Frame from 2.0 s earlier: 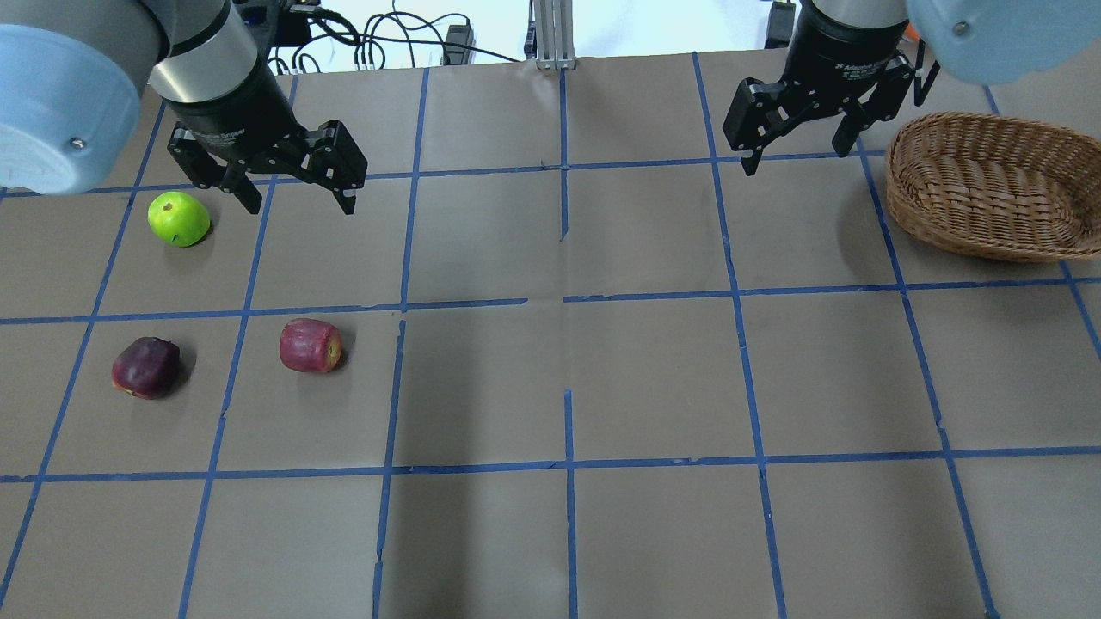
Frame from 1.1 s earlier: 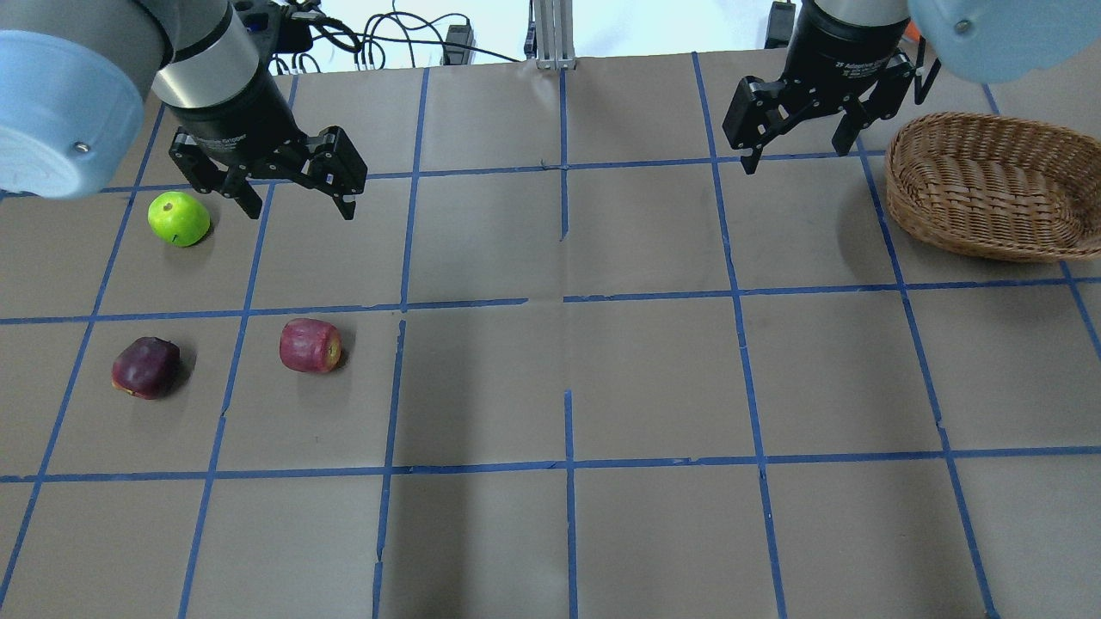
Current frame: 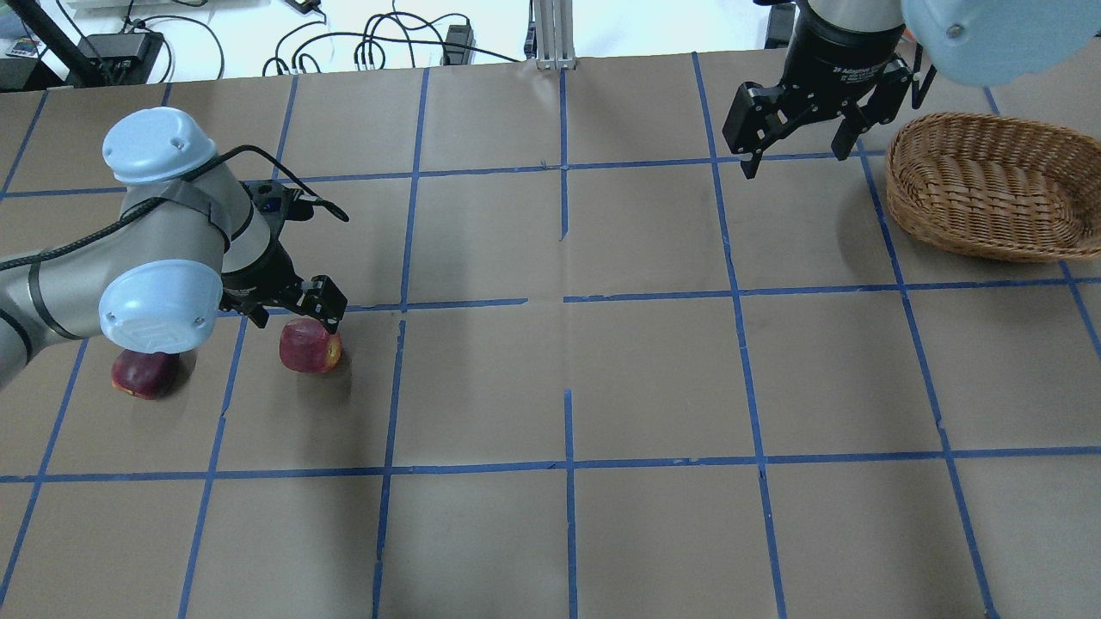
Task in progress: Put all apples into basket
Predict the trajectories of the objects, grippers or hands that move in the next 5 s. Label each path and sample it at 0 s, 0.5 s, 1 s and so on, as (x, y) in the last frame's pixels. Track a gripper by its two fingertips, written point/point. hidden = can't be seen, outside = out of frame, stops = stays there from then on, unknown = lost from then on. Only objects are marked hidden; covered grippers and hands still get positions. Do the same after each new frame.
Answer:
red apple: (311, 346) (311, 346) (306, 342) (301, 339) (412, 301) (513, 284) (553, 293) stops
robot's left gripper: (268, 320)/(333, 325) (272, 340)/(333, 345) (287, 338)/(335, 342) (289, 322)/(332, 325) (375, 286)/(417, 273) (506, 291)/(544, 268) (524, 302)/(574, 269) (468, 273)/(523, 237) (294, 249)/(364, 237) (125, 290)/(192, 295) (92, 345)/(151, 355)
robot's right gripper: (750, 172)/(833, 156) (749, 172)/(833, 156) (749, 172)/(833, 157) (750, 171)/(834, 155) (750, 171)/(834, 155) (751, 172)/(834, 156) (751, 173)/(835, 157) (742, 181)/(825, 165) (618, 217)/(688, 198) (536, 272)/(591, 242) (533, 293)/(582, 260)

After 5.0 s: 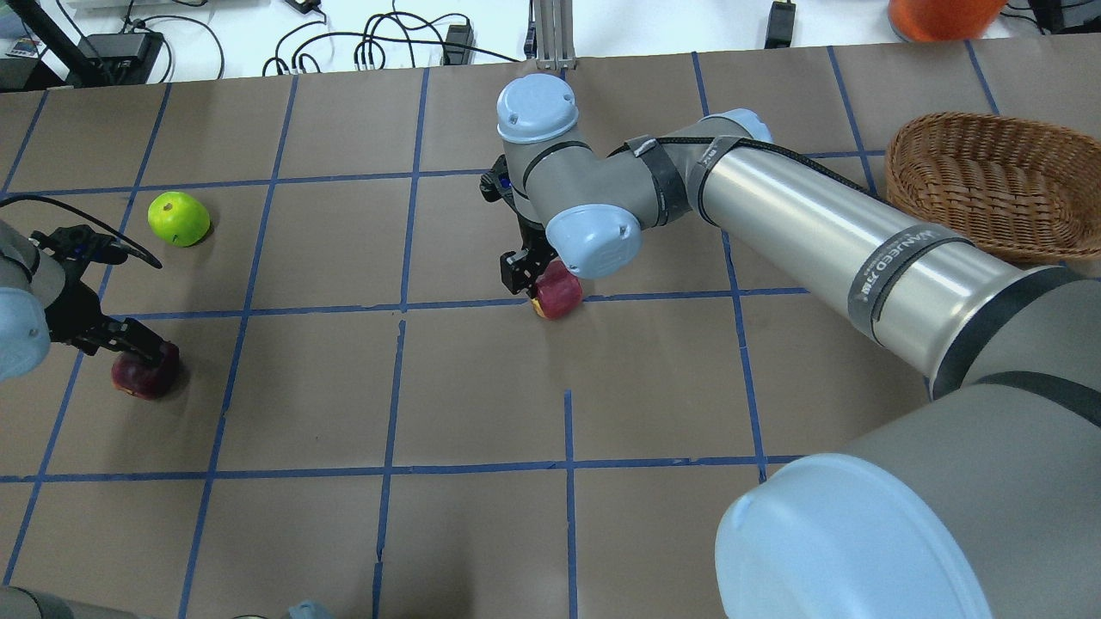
red apple: (554, 289) (557, 286) (583, 261) (736, 158) (919, 175) (1085, 190) stops
dark purple-red apple: (146, 366) (150, 370) (149, 367) (146, 335) (318, 305) (482, 279) (543, 293) stops
robot's left gripper: (98, 348)/(156, 358) (133, 371)/(186, 381) (134, 364)/(179, 373) (161, 319)/(206, 322) (298, 290)/(347, 279) (466, 291)/(509, 266) (527, 311)/(570, 281) (521, 295)/(571, 258) (417, 244)/(475, 214) (253, 218)/(319, 206) (121, 217)/(181, 220)
robot's right gripper: (533, 293)/(581, 261) (532, 294)/(578, 265) (589, 225)/(628, 208) (782, 144)/(826, 132) (1006, 150)/(1045, 130) (1072, 187)/outside (1061, 166)/outside (951, 108)/(1006, 81) (769, 135)/(818, 109) (603, 226)/(644, 190) (526, 277)/(570, 245)

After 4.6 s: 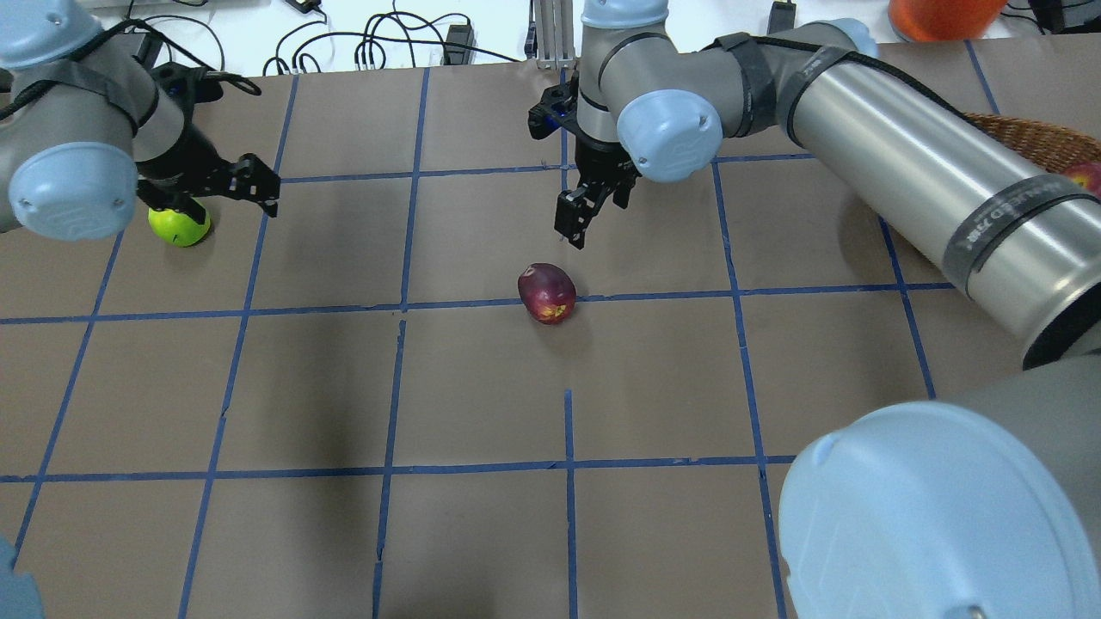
dark purple-red apple: (547, 292) (547, 292) (547, 295) (570, 267) (641, 215) (897, 142) (1036, 164) (1051, 186) (1028, 194) stops
green apple: (179, 218) (179, 218) (179, 218) (179, 218) (178, 218) (175, 208) (206, 198) (318, 214) (488, 250) (537, 275) (578, 296)
robot's left gripper: (207, 218)/(273, 211) (114, 213)/(173, 217) (122, 204)/(175, 208) (146, 217)/(196, 220) (153, 217)/(201, 220) (156, 208)/(199, 212) (170, 199)/(221, 193) (296, 220)/(356, 200) (470, 265)/(518, 235) (548, 294)/(590, 263) (536, 302)/(589, 268)
robot's right gripper: (577, 244)/(618, 209) (520, 284)/(565, 253) (517, 309)/(561, 279) (518, 321)/(559, 294) (601, 227)/(643, 209) (871, 144)/(926, 132) (1015, 174)/(1065, 161) (1005, 191)/(1051, 180) (1007, 168)/(1066, 153) (936, 144)/(996, 131) (824, 150)/(885, 139)

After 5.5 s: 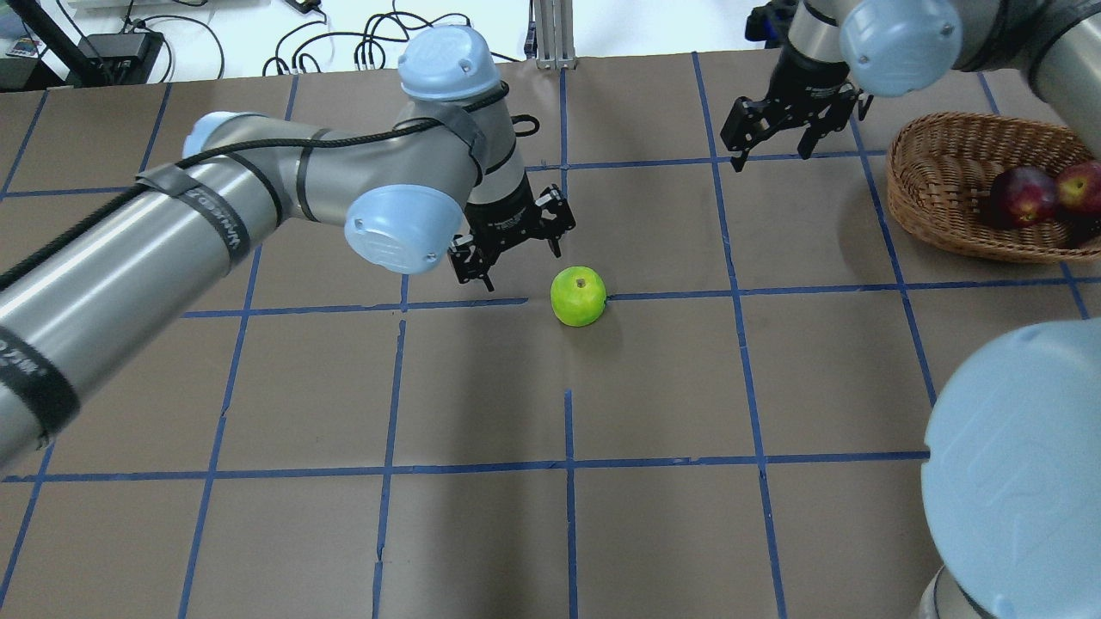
green apple: (578, 296) (578, 296) (581, 299) (581, 303) (576, 306) (575, 306) (578, 308) (604, 273) (670, 206) (893, 163) (969, 188)
robot's left gripper: (467, 279)/(532, 251) (350, 251)/(430, 240) (253, 225)/(338, 221) (255, 222)/(340, 219) (260, 222)/(346, 221) (255, 229)/(342, 226) (251, 240)/(339, 235) stops
robot's right gripper: (705, 186)/(767, 176) (583, 243)/(647, 239) (561, 295)/(622, 293) (551, 303)/(610, 303) (545, 312)/(604, 313) (544, 293)/(604, 295) (549, 306)/(609, 308) (560, 280)/(612, 284) (689, 180)/(745, 182) (902, 155)/(953, 140) (950, 185)/(998, 166)

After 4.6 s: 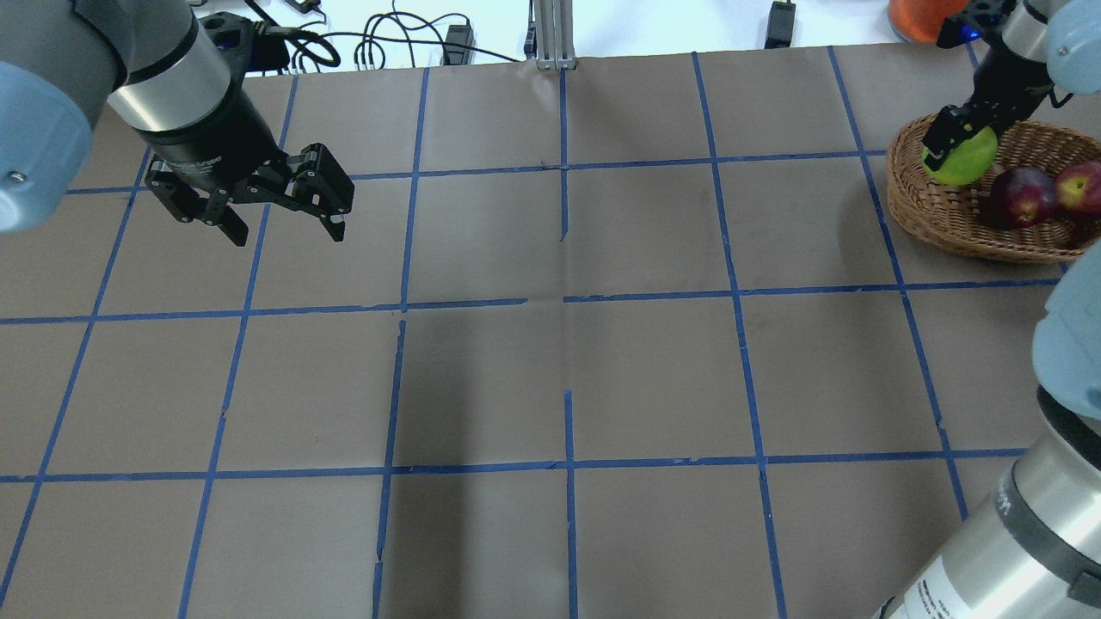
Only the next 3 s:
green apple: (960, 155) (970, 195) (970, 205) stops
robot's right gripper: (932, 165)/(980, 147) (951, 185)/(1001, 165) (907, 129)/(968, 112) (700, 132)/(776, 121) (702, 189)/(783, 176) (734, 167)/(818, 152) (738, 162)/(823, 147)

